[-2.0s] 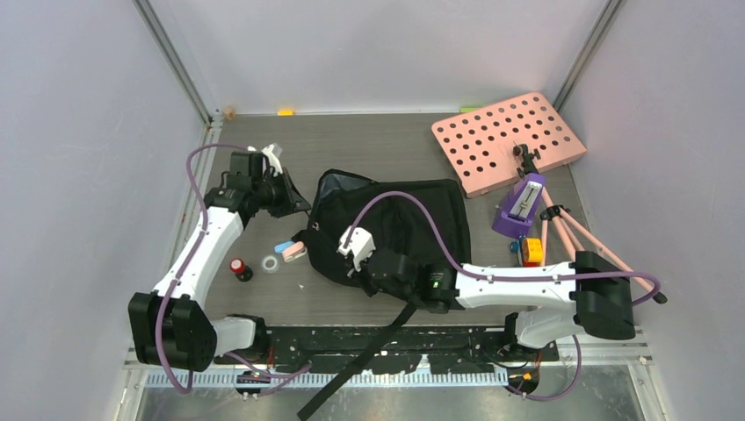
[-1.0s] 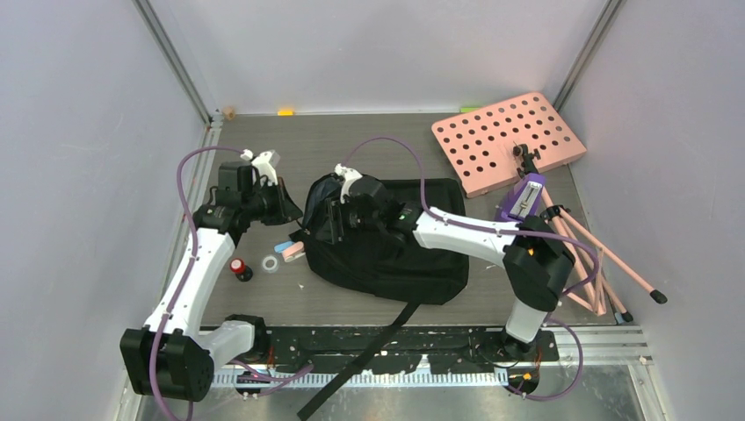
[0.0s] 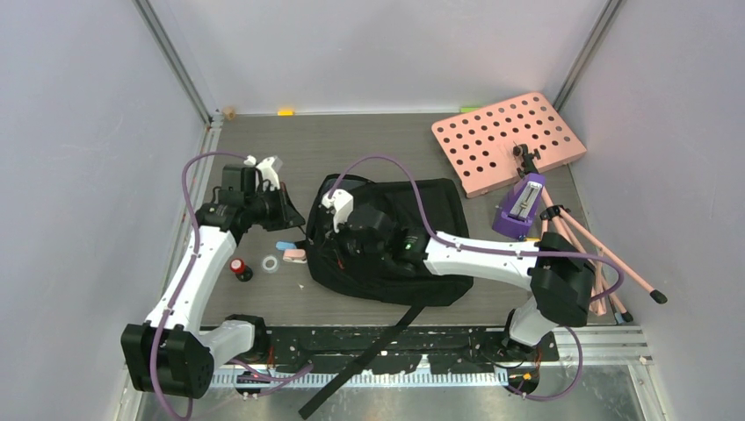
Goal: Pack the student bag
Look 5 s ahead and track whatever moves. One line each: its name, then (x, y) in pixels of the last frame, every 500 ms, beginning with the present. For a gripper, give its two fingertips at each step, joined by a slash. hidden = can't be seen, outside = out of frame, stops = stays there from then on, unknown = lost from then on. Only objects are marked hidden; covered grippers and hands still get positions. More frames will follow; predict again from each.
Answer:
robot's left gripper: (302, 220)/(303, 220) (308, 215)/(309, 215) (310, 215)/(310, 215) (304, 211)/(304, 211) (309, 203)/(309, 203) (320, 180)/(320, 179) (343, 178)/(343, 178) (349, 179)/(350, 179) (316, 175)/(345, 175) (299, 221)/(322, 219) (310, 222)/(314, 222)
robot's right gripper: (321, 252)/(321, 252) (319, 266)/(326, 258) (321, 261)/(321, 261) (322, 267)/(322, 267) (321, 278)/(321, 277) (320, 292)/(320, 291) (320, 290)/(324, 283) (366, 215)/(392, 202) (367, 214)/(391, 205) (342, 218)/(359, 205) (331, 212)/(343, 197)

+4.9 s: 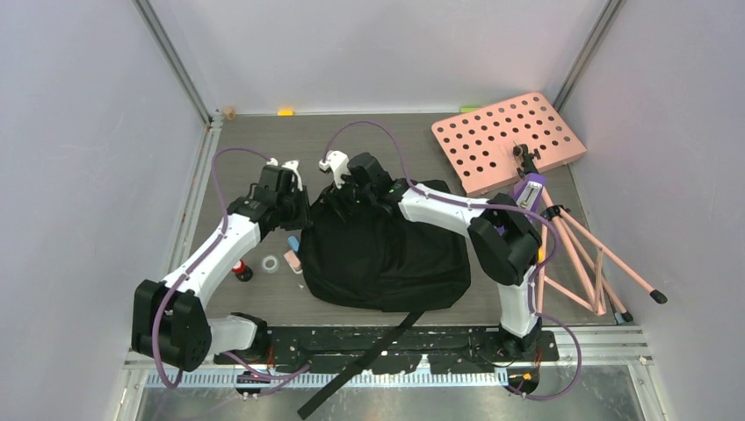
black backpack: (384, 248) (384, 248) (385, 248) (385, 245) (385, 245) (385, 245) (381, 235) (370, 222) stops
robot's left gripper: (309, 222)/(314, 222) (313, 223)/(315, 222) (312, 222)/(314, 221) (308, 218)/(310, 218) (308, 218)/(310, 217) (310, 216)/(312, 215) (312, 193)/(314, 193) (308, 166)/(321, 161) (312, 179)/(340, 177) (343, 216)/(368, 219) (347, 220)/(372, 223)
robot's right gripper: (331, 212)/(343, 196) (335, 203)/(337, 201) (349, 190)/(349, 190) (370, 174)/(370, 174) (387, 177)/(387, 177) (393, 181)/(410, 174) (436, 185)/(468, 181) (444, 223)/(475, 222) (431, 219)/(459, 218) (392, 204)/(416, 205) (392, 208)/(398, 208)

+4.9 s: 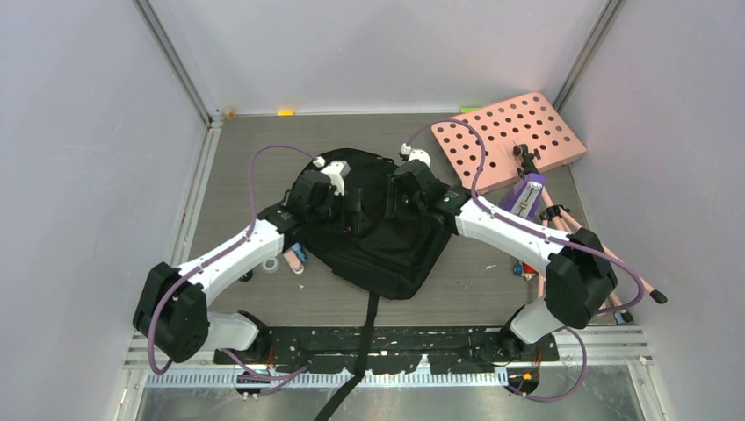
robot's left gripper: (346, 220)/(371, 223) (361, 213)/(385, 220) (364, 202)/(383, 207) (360, 190)/(362, 190) (343, 185)/(349, 187) (346, 206)/(374, 212) (351, 211)/(361, 213) (327, 207)/(334, 207) (354, 206)/(371, 207) (378, 206)/(398, 202) (393, 203)/(403, 200)
robot's right gripper: (386, 208)/(401, 208) (400, 212)/(400, 212) (399, 213)/(399, 213) (401, 212)/(401, 212) (399, 210)/(399, 210) (400, 210)/(400, 210) (401, 211)/(401, 211) (396, 209)/(396, 209) (391, 210)/(391, 210) (396, 209)/(396, 209) (401, 208)/(401, 208)

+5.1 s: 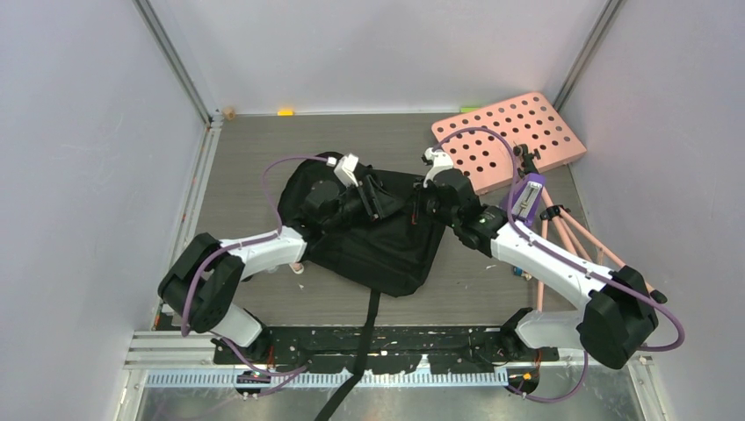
robot's left gripper: (394, 202)/(403, 200) (386, 191)/(396, 192) (369, 194)/(385, 194) (375, 201)/(394, 200) (391, 199)/(406, 200) (390, 203)/(403, 208) (385, 226)/(397, 234) (391, 234)/(404, 244) (390, 234)/(405, 244) (372, 230)/(394, 238) (301, 234)/(334, 231)
robot's right gripper: (402, 207)/(402, 207) (396, 213)/(410, 210) (404, 215)/(428, 211) (406, 218)/(430, 215) (406, 219)/(430, 215) (407, 219)/(431, 215) (411, 208)/(436, 208) (388, 207)/(412, 206) (377, 217)/(402, 211) (395, 209)/(401, 208) (399, 207)/(399, 207)

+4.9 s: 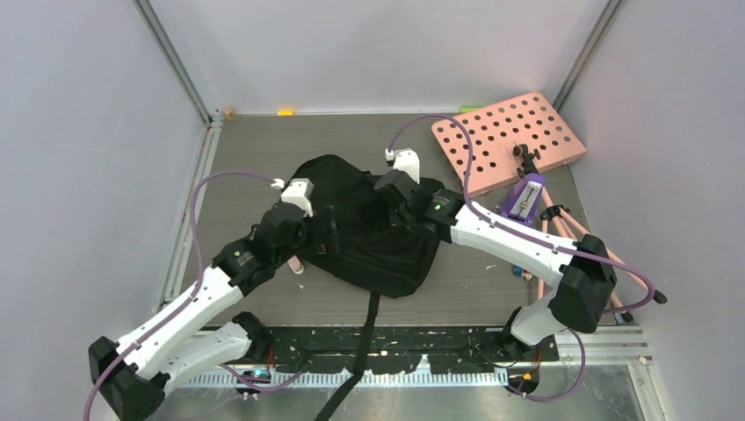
small pink stapler: (293, 262) (293, 262) (293, 262) (294, 262) (294, 262) (294, 262) (294, 263) (286, 255) (294, 228) (346, 208) (374, 212)
robot's left gripper: (312, 232)/(345, 232) (279, 257)/(305, 247) (280, 258)/(302, 247) (271, 263)/(292, 252) (283, 272)/(300, 262) (287, 268)/(301, 259) (290, 265)/(297, 260) (279, 262)/(285, 258) (283, 238)/(290, 236) (348, 206)/(353, 206) (378, 214)/(383, 215)

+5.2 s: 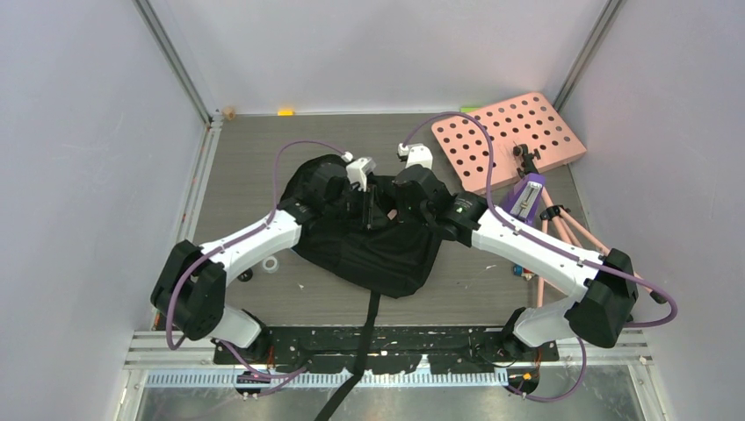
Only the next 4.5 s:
black backpack: (363, 226) (364, 226) (365, 226) (370, 224) (378, 224) stops
robot's left gripper: (385, 220)/(390, 221) (393, 219)/(398, 220) (363, 204)/(383, 210) (283, 213)/(314, 207) (276, 250)/(302, 238) (287, 254)/(305, 242) (274, 259)/(293, 245) (288, 263)/(304, 252) (290, 253)/(305, 243) (288, 246)/(298, 239)
robot's right gripper: (401, 203)/(401, 203) (402, 202)/(402, 202) (403, 200)/(403, 200) (415, 193)/(415, 193) (428, 191)/(428, 191) stops

